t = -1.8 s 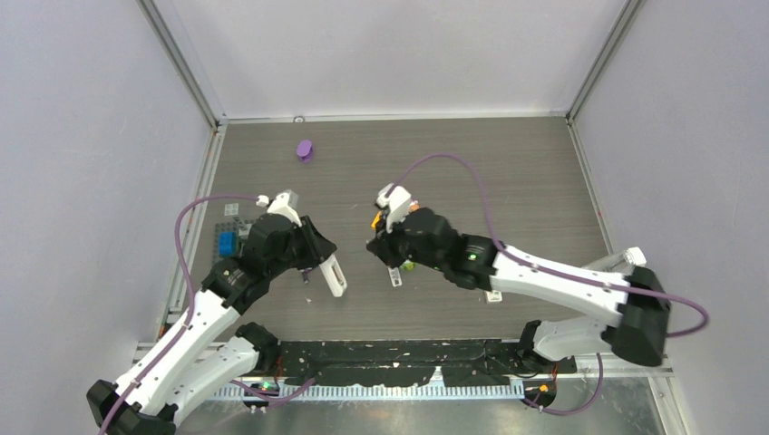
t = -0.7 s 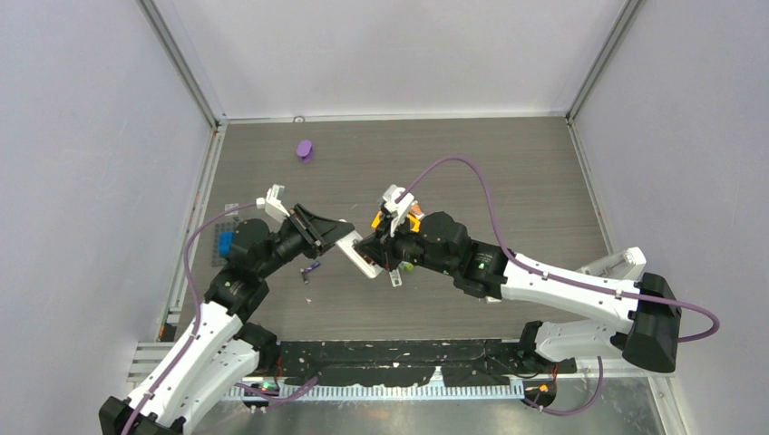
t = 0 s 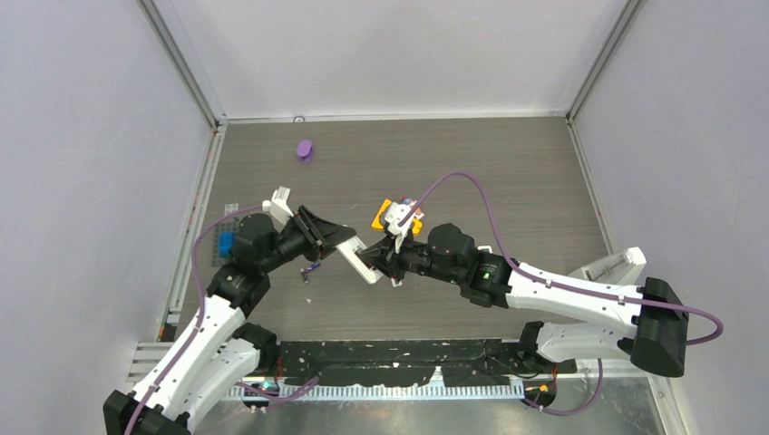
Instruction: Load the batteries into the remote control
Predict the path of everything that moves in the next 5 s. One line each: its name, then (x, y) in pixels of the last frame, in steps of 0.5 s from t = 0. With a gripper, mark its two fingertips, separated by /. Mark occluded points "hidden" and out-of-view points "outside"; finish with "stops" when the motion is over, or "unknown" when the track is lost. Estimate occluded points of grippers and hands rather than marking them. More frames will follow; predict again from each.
robot's right gripper: (363, 254)/(365, 250) (362, 258)/(367, 251) (362, 266)/(373, 249) (357, 248)/(376, 235) (354, 246)/(369, 245) (358, 246)/(368, 249) (357, 245)/(365, 249) (358, 247)/(364, 249) (360, 246)/(365, 247) (363, 247)/(371, 247) (364, 243)/(380, 242)

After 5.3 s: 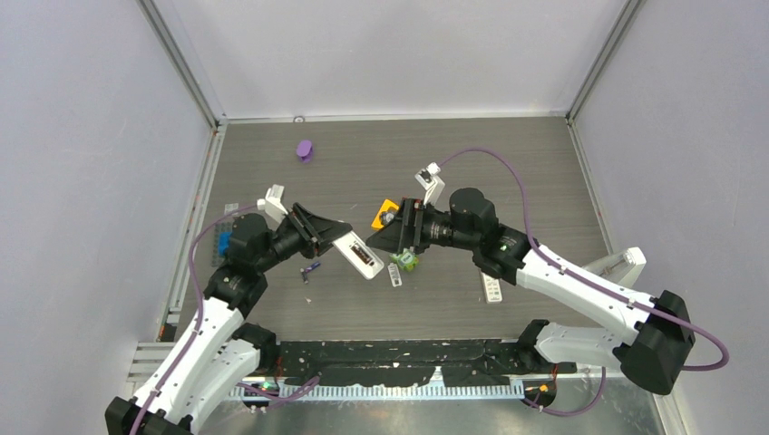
white remote control: (357, 252) (354, 258) (352, 261) (349, 257) (318, 248) (294, 241) (297, 235) (312, 249) (302, 236) (287, 232) (279, 232)
black battery: (361, 255) (357, 264) (354, 267) (352, 263) (323, 253) (298, 249) hidden (315, 257) (306, 244) (292, 239) (284, 238)
robot's left gripper: (347, 229)/(349, 225) (354, 233)/(357, 232) (353, 237)/(356, 237) (352, 235)/(355, 235) (324, 225)/(330, 224) (285, 211)/(293, 210) (303, 217)/(310, 222) (327, 243)/(330, 252) (309, 219)/(315, 226) (287, 211)/(295, 215) (278, 211)/(287, 215)
robot's right gripper: (367, 242)/(382, 240) (363, 270)/(377, 250) (356, 267)/(371, 250) (358, 262)/(365, 255) (354, 258)/(376, 241) (338, 255)/(357, 240) (326, 243)/(343, 232) (323, 240)/(341, 232) (321, 237)/(338, 238) (309, 242)/(325, 247) (314, 241)/(327, 246)

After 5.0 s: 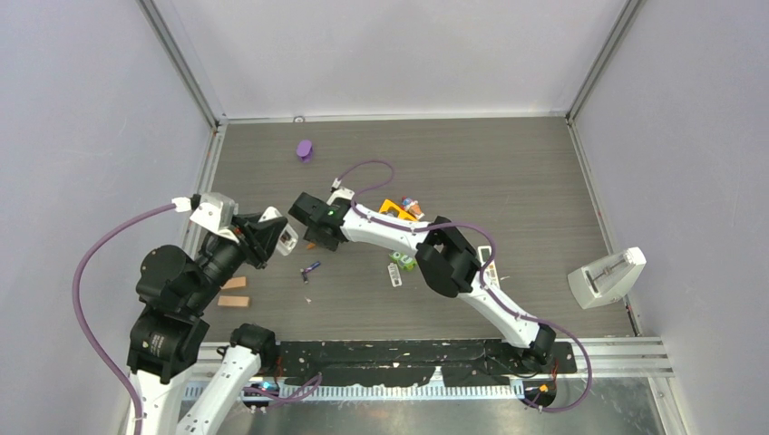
white remote control: (280, 232) (269, 230) (260, 226) (259, 226) (276, 233) (284, 236) (290, 238) (310, 241) (348, 243) (358, 242) (359, 242)
black battery: (285, 238) (275, 235) (267, 231) (266, 232) (282, 238) (290, 241) (296, 243) (315, 247) (352, 248) (360, 249) (361, 250)
orange battery: (314, 244) (314, 244) hidden hidden (350, 251) hidden hidden hidden hidden (364, 248) (364, 248)
robot's left gripper: (277, 211)/(286, 215) (261, 209)/(270, 212) (246, 206)/(256, 208) (251, 207)/(260, 209) (267, 213)/(276, 214) (277, 216)/(284, 217) (278, 217)/(286, 218) (299, 221)/(306, 221) (344, 220)/(347, 219) (351, 218)/(352, 217) (352, 218)/(352, 217)
robot's right gripper: (313, 240)/(326, 245) (311, 238)/(321, 240) (311, 238)/(320, 237) (328, 242)/(331, 240) (337, 248)/(350, 239) (349, 255)/(357, 250) (351, 251)/(353, 250) (392, 251)/(394, 250) (402, 234)/(404, 232) (375, 251)/(377, 249) (372, 254)/(374, 251)

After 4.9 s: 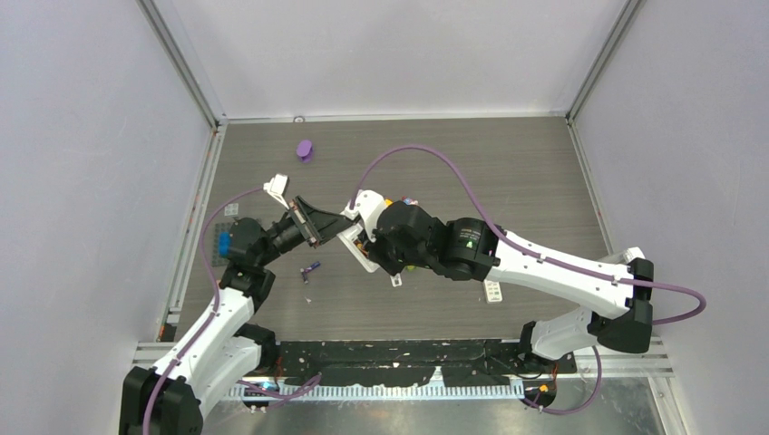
white remote control: (359, 243) (359, 241) (358, 235) (357, 226) (356, 226) (354, 226) (354, 226) (354, 225) (354, 225) (355, 239) (356, 269)
black battery: (361, 250) (362, 248) (362, 241) (359, 233) (358, 233) (357, 233) (357, 232) (356, 231) (356, 231) (357, 246) (360, 275)
orange battery: (364, 249) (366, 247) (365, 241) (363, 232) (361, 231) (359, 231) (359, 230) (358, 230) (358, 230) (360, 245) (362, 274)
robot's left gripper: (352, 219)/(353, 217) (352, 219)/(352, 217) (351, 216)/(350, 213) (346, 204)/(343, 201) (345, 203)/(342, 200) (345, 203)/(342, 200) (346, 204)/(344, 202) (347, 205)/(345, 202) (348, 201)/(347, 200) (350, 213)/(351, 213) (353, 242)/(356, 239)
robot's right gripper: (372, 255)/(373, 253) (369, 255)/(374, 248) (373, 241)/(396, 224) (379, 239)/(403, 230) (372, 240)/(394, 232) (371, 238)/(391, 232) (370, 237)/(390, 232) (369, 237)/(388, 233) (367, 238)/(382, 236) (375, 243)/(402, 236) (384, 253)/(408, 244)

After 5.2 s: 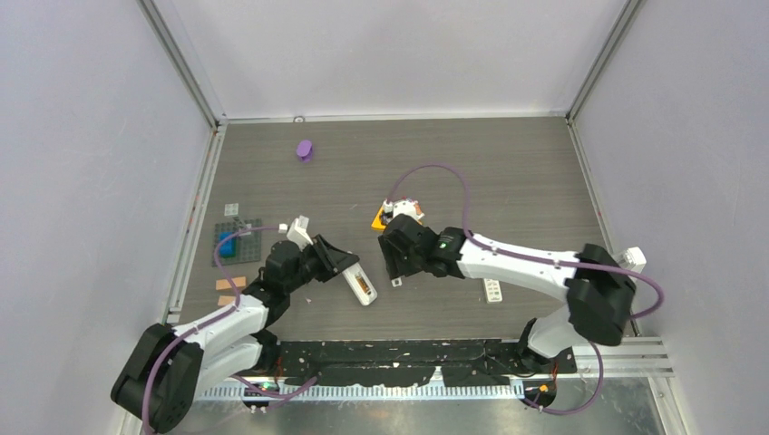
white remote control: (357, 280) (364, 282) (368, 285) (369, 293) stops
black battery: (361, 286) (368, 287) (372, 290) (373, 297) stops
orange battery: (363, 285) (371, 286) (375, 288) (375, 295) stops
white battery cover: (394, 275) hidden (393, 267) (393, 267) (392, 267) (392, 264) (385, 250) (379, 248) (379, 246) (381, 251) (387, 268)
robot's left gripper: (353, 258)/(356, 256) (355, 261)/(359, 258) (358, 264)/(362, 261) (349, 279)/(362, 269) (344, 281)/(361, 265) (329, 291)/(348, 271) (337, 264)/(359, 259) (362, 251)/(385, 255) (373, 249)/(382, 249) (377, 252)/(378, 252) (382, 268)/(383, 269)
robot's right gripper: (389, 269)/(408, 261) (391, 277)/(405, 271) (390, 265)/(391, 265) (389, 266)/(397, 264) (382, 264)/(399, 257) (386, 259)/(394, 255) (386, 233)/(395, 233) (379, 239)/(386, 242) (378, 238)/(386, 242) (374, 238)/(389, 246) (386, 259)/(402, 247)

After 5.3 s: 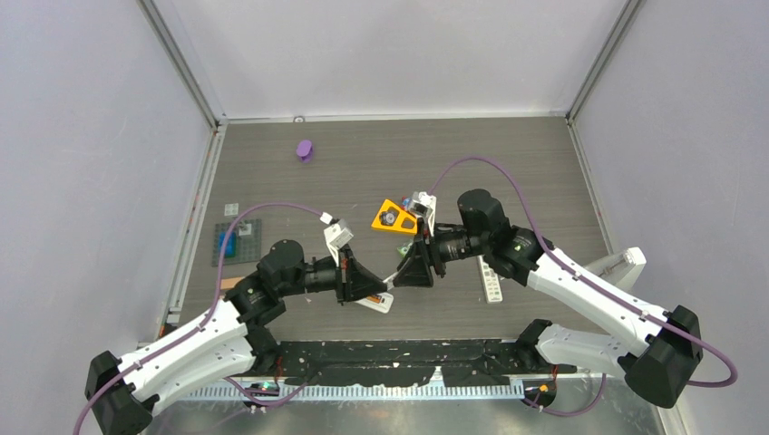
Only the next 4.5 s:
white battery cover: (392, 279) (391, 287) (391, 292) (390, 295) (386, 297) (385, 300) (386, 302) (379, 302) (370, 298) (369, 294)
robot's left gripper: (386, 284)/(386, 285) (387, 293)/(387, 294) (388, 298)/(388, 299) (387, 297)/(387, 298) (353, 261)/(375, 275) (318, 280)/(343, 273) (324, 287)/(348, 278) (329, 288)/(350, 279) (334, 282)/(346, 280) (342, 275)/(349, 284)
robot's right gripper: (394, 283)/(397, 270) (395, 288)/(395, 280) (395, 295)/(395, 290) (395, 297)/(395, 295) (390, 295)/(391, 294) (387, 313)/(388, 312) (387, 302)/(389, 301) (379, 302)/(381, 302) (372, 297)/(372, 297) (372, 293)/(372, 291)

